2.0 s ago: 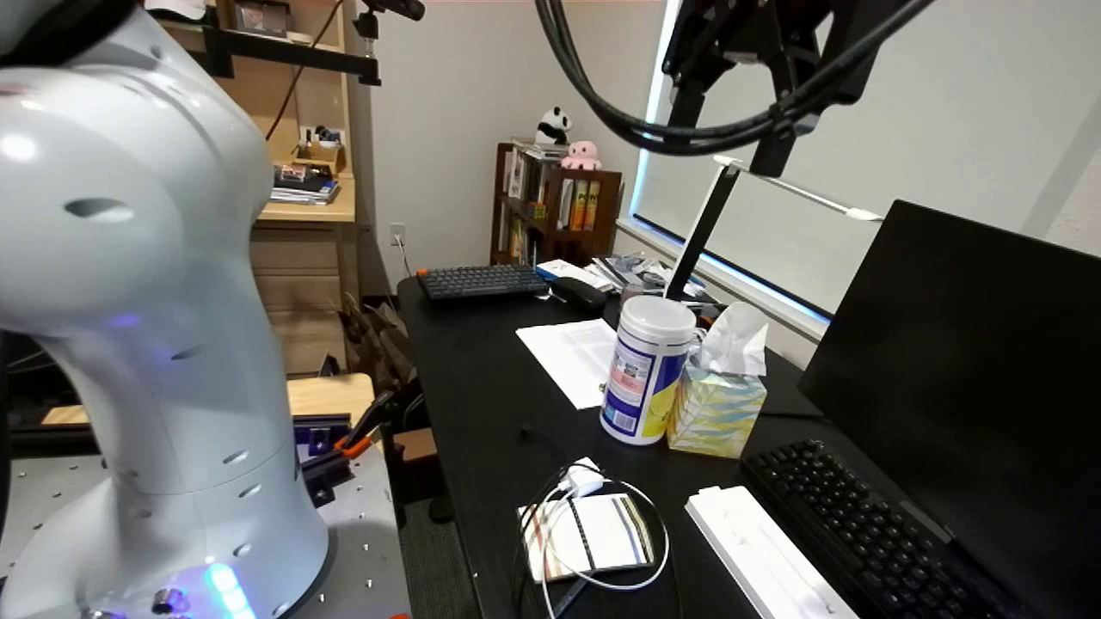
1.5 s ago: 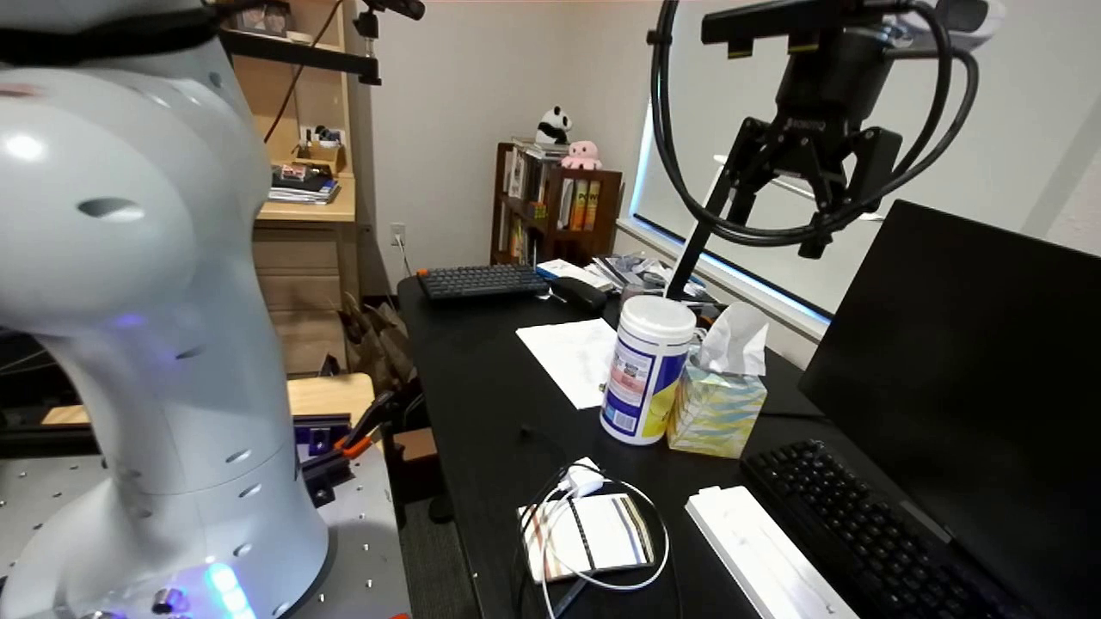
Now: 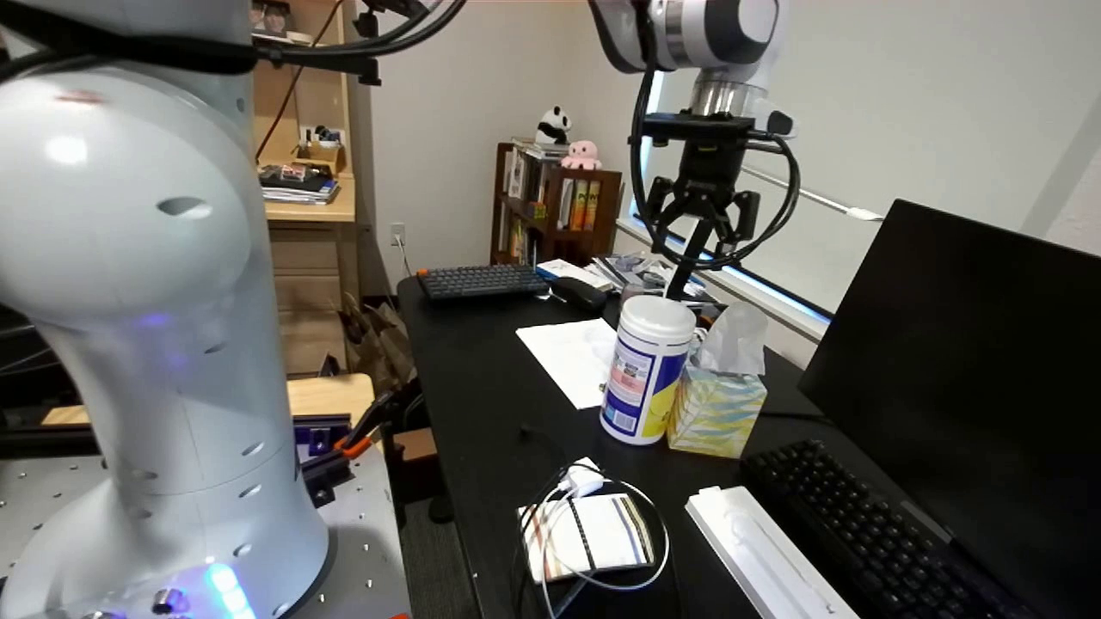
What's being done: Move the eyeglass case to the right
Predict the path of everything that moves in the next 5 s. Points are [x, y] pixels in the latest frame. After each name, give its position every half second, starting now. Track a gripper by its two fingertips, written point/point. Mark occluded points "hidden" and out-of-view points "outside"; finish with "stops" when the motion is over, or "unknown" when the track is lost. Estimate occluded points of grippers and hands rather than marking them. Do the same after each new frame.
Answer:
gripper: [714, 270]/[660, 255] [687, 264]/[634, 255] [641, 260]/[595, 252] [594, 257]/[563, 247] [598, 264]/[573, 255] [599, 264]/[575, 254] [598, 262]/[583, 251] [598, 266]/[590, 255] [571, 271]/[575, 262] [574, 275]/[583, 264] [581, 288]/[597, 275]

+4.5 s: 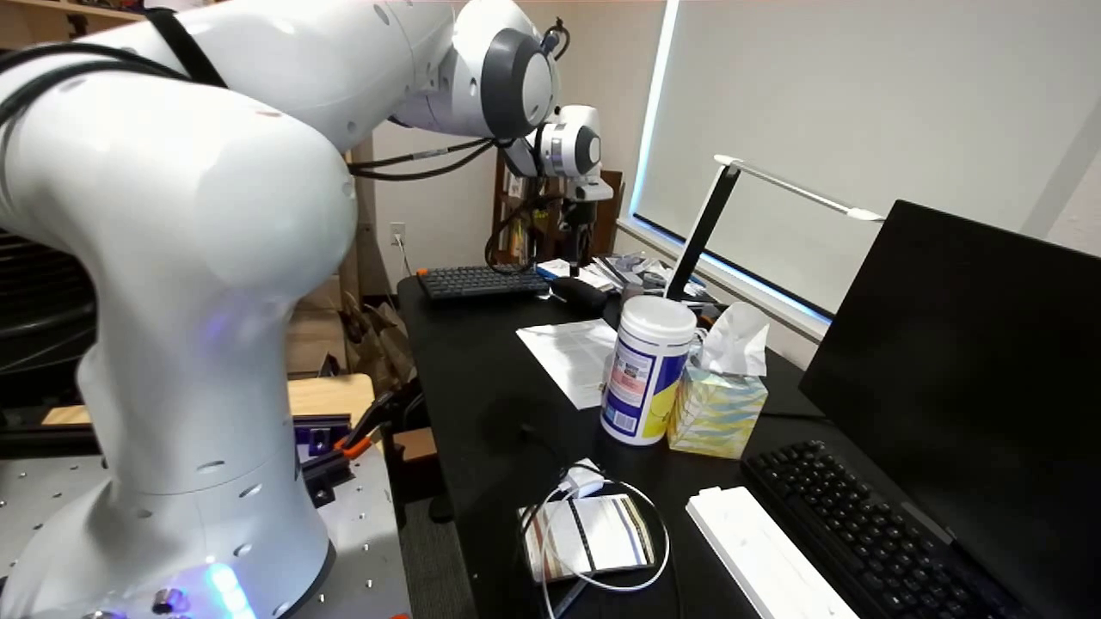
gripper: [575, 275]/[585, 265] [581, 289]/[596, 275] [569, 296]/[584, 281] [574, 296]/[585, 284] [575, 299]/[590, 284] [577, 303]/[596, 288] [584, 300]/[596, 289] [588, 296]/[590, 294] [574, 299]/[576, 298] [575, 297]/[583, 289] [580, 301]/[590, 287]

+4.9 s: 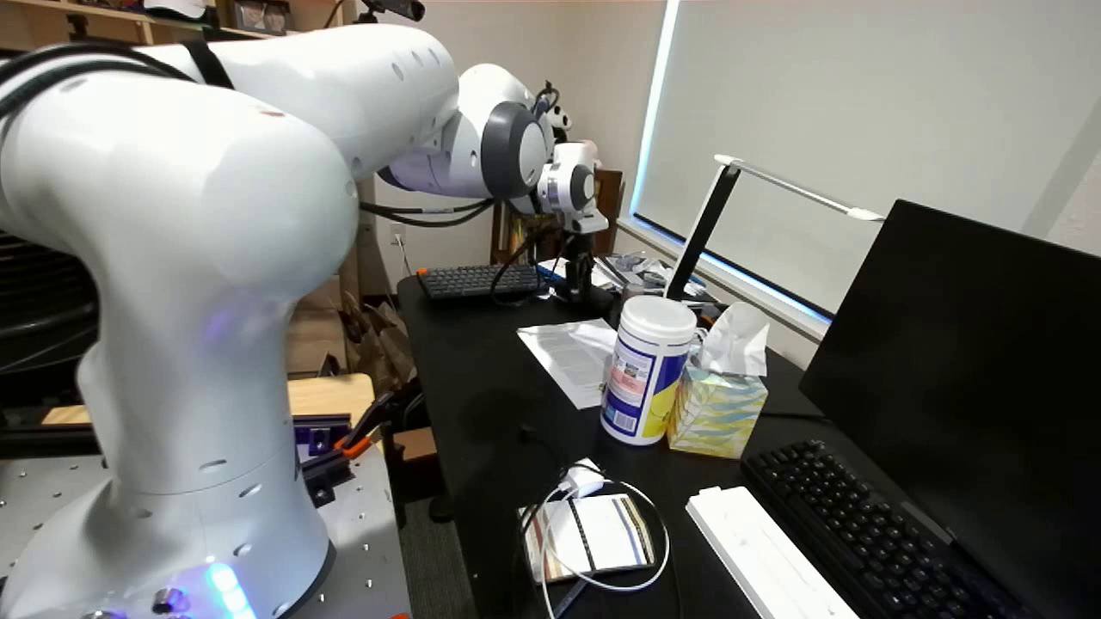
gripper: [578, 301]/[588, 288] [580, 299]/[592, 282] [579, 302]/[592, 285] [579, 309]/[592, 292] [582, 311]/[592, 298] [588, 304]/[590, 301] [576, 276]/[576, 275] [574, 285]/[577, 280] [587, 298]/[591, 287] stops

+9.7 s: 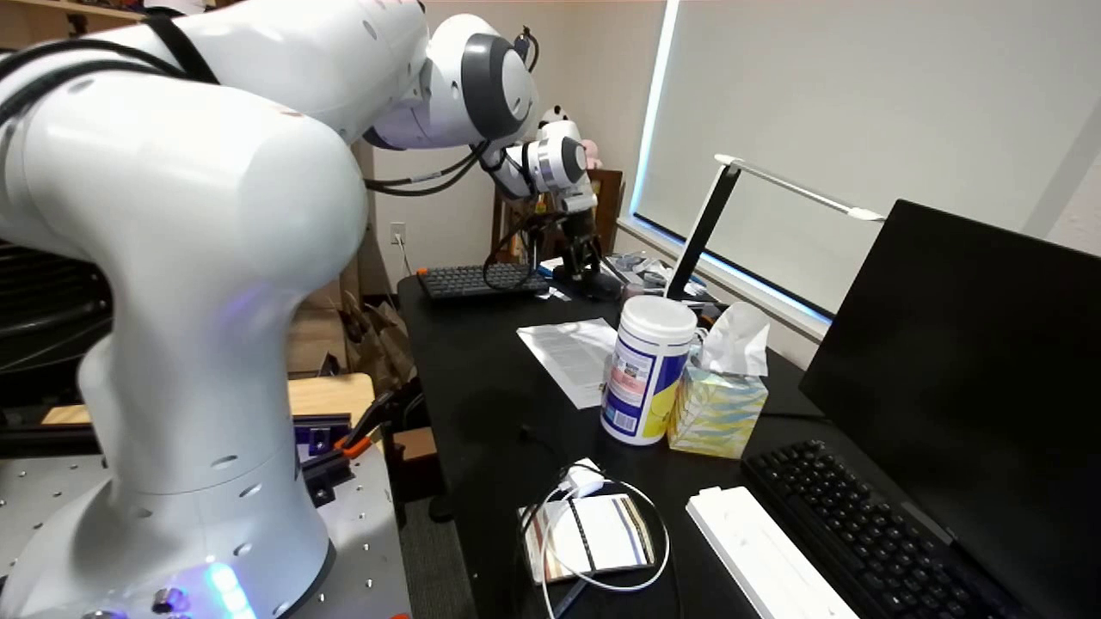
black eyeglass case: [587, 282] [595, 291] [603, 301] [610, 312] [608, 314] [605, 304] [597, 296] [574, 290] [545, 284] [522, 297] [509, 328]
gripper: [583, 289]/[597, 280] [583, 292]/[597, 283] [591, 306]/[612, 296] [598, 318]/[625, 307] [589, 321]/[616, 312] [596, 305]/[617, 296] [590, 305]/[609, 296] [567, 295]/[577, 286] [554, 292]/[560, 282] [518, 306]/[521, 295] [514, 345]/[522, 327]

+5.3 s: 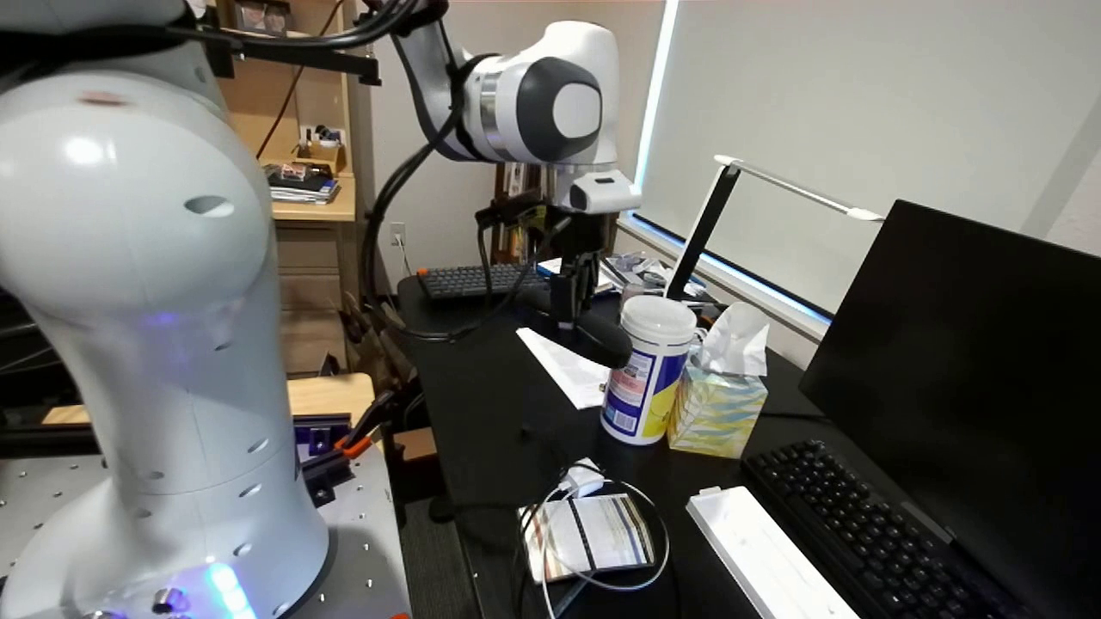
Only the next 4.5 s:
black eyeglass case: [573, 325] [637, 378] [695, 420] [791, 502] [881, 580] [920, 614] hidden hidden hidden hidden
gripper: [567, 342]/[581, 322] [627, 394]/[656, 371] [677, 434]/[718, 408] [701, 451]/[749, 428] outside/[957, 605] outside outside outside outside outside

